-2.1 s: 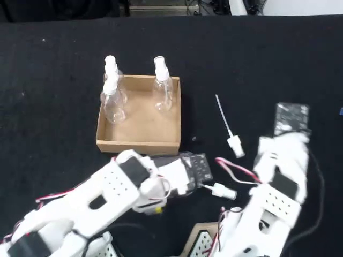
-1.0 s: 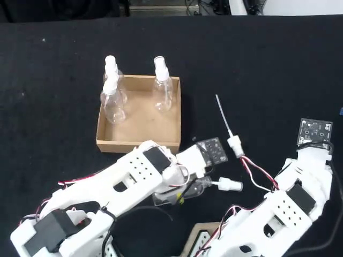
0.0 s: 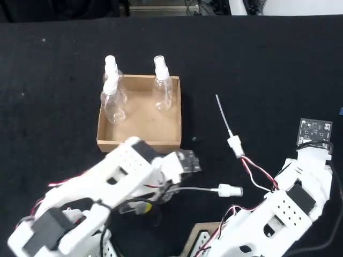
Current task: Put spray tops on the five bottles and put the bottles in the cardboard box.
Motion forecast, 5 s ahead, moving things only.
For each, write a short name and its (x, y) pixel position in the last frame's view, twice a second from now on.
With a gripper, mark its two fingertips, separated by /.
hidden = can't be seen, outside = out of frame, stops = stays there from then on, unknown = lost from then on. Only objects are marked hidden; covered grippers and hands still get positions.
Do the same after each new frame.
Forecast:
clear plastic bottle: (147, 201) (96, 179) (10, 172) (14, 185) (16, 183) (21, 176) (25, 168) (30, 159) (36, 147) (42, 135) (39, 133)
left gripper: (141, 192)/(148, 210) (73, 185)/(89, 198) (3, 179)/(25, 187) (0, 186)/(21, 193) (3, 173)/(26, 180) (10, 167)/(32, 173) (16, 161)/(39, 166) (21, 152)/(43, 154) (24, 138)/(45, 134) (26, 125)/(46, 115) (22, 125)/(43, 114)
right gripper: (295, 178)/(301, 180) (280, 174)/(286, 176) (235, 160)/(241, 159) (206, 164)/(213, 161) (206, 165)/(212, 162) (207, 164)/(214, 162) (207, 164)/(215, 161) (211, 160)/(221, 157) (219, 151)/(234, 148) (227, 142)/(248, 140) (231, 143)/(246, 141)

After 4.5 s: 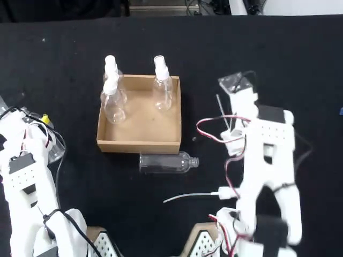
clear plastic bottle: (42, 135) (39, 133) (36, 132) (36, 132) (37, 132) (37, 133) (38, 134) (38, 134) (37, 133) (35, 131) (31, 127)
white spray top with straight tube: (231, 133) (234, 132) (240, 132) (259, 140) (274, 147) (277, 148) (278, 150) (278, 153) (277, 152) (259, 134) (217, 99)
left gripper: (26, 125)/(46, 115) (22, 125)/(43, 114) (19, 125)/(40, 114) (19, 125)/(40, 114) (19, 125)/(40, 114) (20, 126)/(41, 114) (20, 126)/(41, 115) (20, 126)/(41, 115) (20, 125)/(41, 114) (17, 124)/(39, 112) (12, 121)/(35, 108)
right gripper: (227, 142)/(248, 140) (231, 143)/(246, 141) (238, 144)/(248, 143) (253, 147)/(262, 151) (265, 150)/(274, 158) (267, 150)/(274, 159) (270, 146)/(271, 157) (272, 145)/(269, 156) (272, 144)/(267, 154) (253, 128)/(253, 134) (207, 96)/(219, 94)

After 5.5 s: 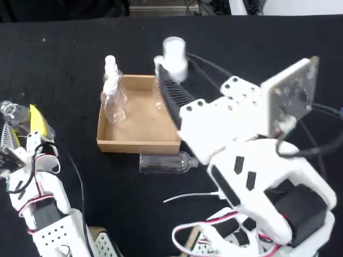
clear plastic bottle: (28, 122) (28, 119) (34, 114) (59, 97) (83, 104) (107, 111) (122, 115) (123, 114) (124, 114) (127, 115) (131, 116)
white spray top with straight tube: (174, 64) (139, 56) (117, 46) (142, 29) (132, 37) (123, 45) (116, 56) (115, 72) (113, 89) (116, 94) (121, 96)
left gripper: (8, 119)/(31, 104) (8, 115)/(32, 101) (14, 108)/(39, 95) (38, 92)/(67, 83) (64, 93)/(92, 93) (91, 94)/(118, 103) (107, 95)/(133, 109) (107, 95)/(133, 109) (107, 96)/(133, 109) (111, 98)/(138, 108) (116, 101)/(144, 106)
right gripper: (160, 64)/(185, 54) (122, 57)/(151, 43) (98, 46)/(128, 32) (125, 26)/(154, 17) (115, 35)/(145, 23) (105, 44)/(135, 29) (97, 55)/(125, 36) (91, 69)/(114, 47) (84, 83)/(103, 58) (132, 96)/(145, 79) (193, 109)/(201, 102)

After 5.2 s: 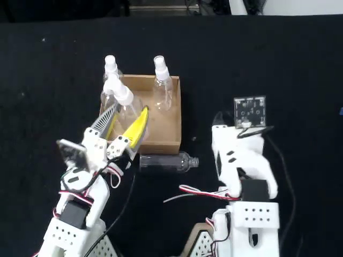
clear plastic bottle: (132, 117) (107, 117) (81, 118) hidden hidden hidden hidden hidden (1, 140) hidden hidden
white spray top with straight tube: (123, 96) (95, 96) (68, 96) hidden hidden hidden hidden hidden (3, 117) (9, 116) (10, 116)
left gripper: (118, 102)/(147, 106) (91, 104)/(119, 103) (64, 105)/(91, 100) (35, 122)/(50, 114) (6, 139)/(8, 128) (0, 153)/(0, 140) (0, 157)/(0, 144) (0, 157)/(3, 143) (0, 155)/(1, 137) (0, 135)/(0, 119) (0, 129)/(9, 117)
right gripper: (217, 114)/(223, 112) (209, 116)/(215, 115) (201, 119)/(207, 118) stops

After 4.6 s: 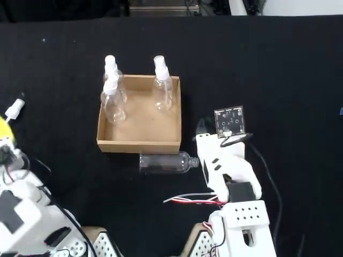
clear plastic bottle: hidden hidden (1, 137) (1, 137) (1, 138) (2, 143) (3, 148) (3, 149) (1, 142) (2, 131) (2, 126)
white spray top with straight tube: (10, 116) (10, 116) (10, 116) (11, 116) (11, 117) (13, 118) (18, 119) (21, 119) (20, 116) (19, 105) (17, 98)
left gripper: (0, 130)/(0, 115) (0, 128)/(12, 118) (0, 127)/(15, 131) (0, 133)/(15, 140) (0, 135)/(13, 142) (0, 138)/(15, 146) (0, 139)/(17, 149) (0, 139)/(17, 149) (0, 136)/(14, 147) (0, 120)/(21, 132) (0, 120)/(23, 126)

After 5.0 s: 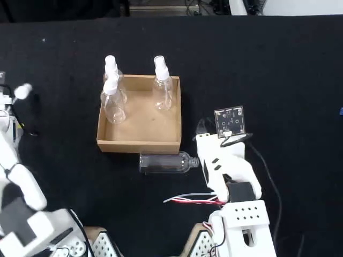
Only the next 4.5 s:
clear plastic bottle: (2, 126) (1, 122) hidden hidden hidden hidden (14, 110) (36, 112) (64, 118) (86, 123)
white spray top with straight tube: (17, 98) (1, 65) hidden hidden hidden hidden hidden (30, 109) (68, 107) (115, 89)
left gripper: (0, 120)/(23, 126) (0, 117)/(10, 110) (0, 111)/(0, 97) (0, 109)/(0, 95) (0, 108)/(0, 94) (0, 103)/(0, 89) (3, 97)/(14, 85) (15, 100)/(44, 90) (50, 104)/(80, 103) (76, 110)/(105, 113)
right gripper: (200, 120)/(207, 118) (200, 120)/(207, 118) (200, 120)/(207, 118) (200, 120)/(207, 118) (200, 120)/(207, 118) (200, 120)/(207, 118) (200, 120)/(207, 118) (200, 120)/(207, 118) (203, 121)/(209, 120) (213, 113)/(219, 111)

